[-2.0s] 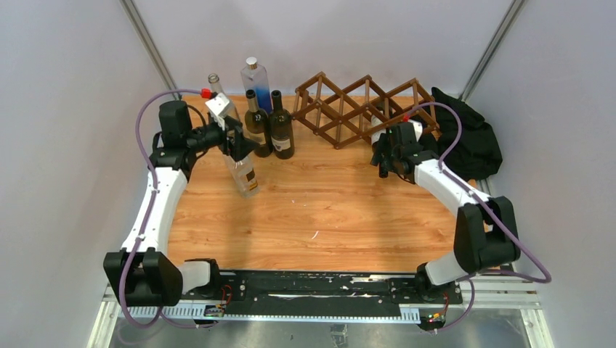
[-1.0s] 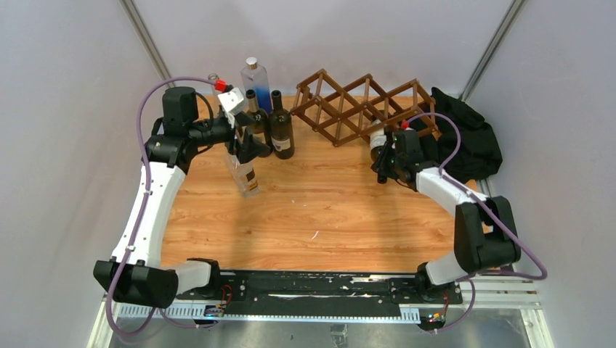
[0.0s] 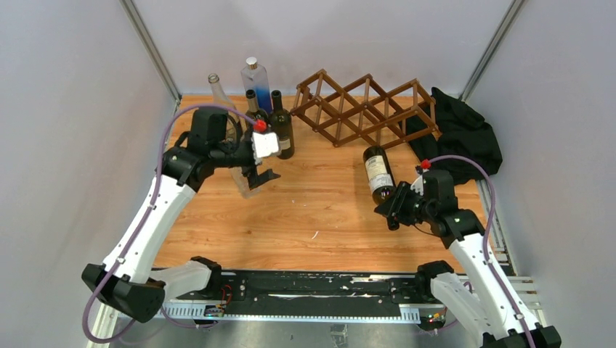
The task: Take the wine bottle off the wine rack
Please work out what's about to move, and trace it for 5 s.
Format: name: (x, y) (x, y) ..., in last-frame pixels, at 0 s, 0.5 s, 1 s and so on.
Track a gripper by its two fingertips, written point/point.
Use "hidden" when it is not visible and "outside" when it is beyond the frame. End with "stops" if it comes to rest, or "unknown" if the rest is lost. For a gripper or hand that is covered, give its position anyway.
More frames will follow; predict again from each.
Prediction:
dark wine bottle with white label: (380, 183) (337, 186) (318, 194) (308, 192) (304, 177) (303, 146) (308, 134) (307, 136) (309, 148) (310, 156) (301, 161)
robot's left gripper: (276, 142)/(281, 175) (303, 172)/(294, 204) (312, 177)/(299, 207) (310, 177)/(300, 202) (304, 165)/(306, 194) (307, 136)/(321, 154) (316, 136)/(325, 151) (315, 134)/(323, 149) (308, 119)/(318, 133) (308, 113)/(312, 118) (303, 120)/(307, 127)
robot's right gripper: (376, 209)/(383, 213) (347, 218)/(355, 218) (324, 221)/(331, 219) (318, 224)/(326, 221) (341, 199)/(362, 190) (340, 196)/(361, 185) (305, 182)/(324, 168) (295, 174)/(306, 163) (306, 191)/(320, 173) (312, 199)/(327, 180) (319, 197)/(339, 178)

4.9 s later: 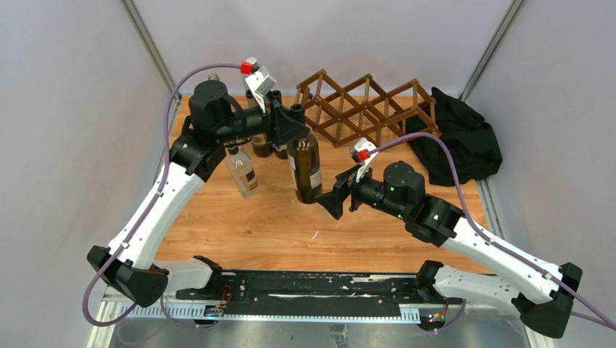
dark wine bottle with white label: (304, 161) (288, 161) (287, 161) (293, 159) (288, 161) stops
clear square bottle with gold label: (243, 171) (243, 171) (243, 171) (243, 171) (243, 171) (243, 171) (243, 171) (243, 171) (244, 170) (248, 169) (264, 168)
robot's left gripper: (305, 121)/(309, 127) (297, 131)/(302, 138) (298, 134)/(302, 141) (302, 130)/(306, 136) (295, 129)/(307, 146) (286, 121)/(303, 142) (214, 83)/(242, 98) (180, 156)/(206, 157) (208, 166)/(231, 168) (216, 163)/(238, 165) (220, 169)/(246, 174)
robot's right gripper: (316, 197)/(335, 177) (332, 195)/(356, 180) (334, 192)/(359, 178) (334, 190)/(360, 178) (337, 189)/(363, 177) (338, 189)/(364, 177) (360, 179)/(391, 172) (416, 178)/(447, 190) (430, 182)/(456, 197) (428, 179)/(455, 190) (415, 177)/(443, 183)

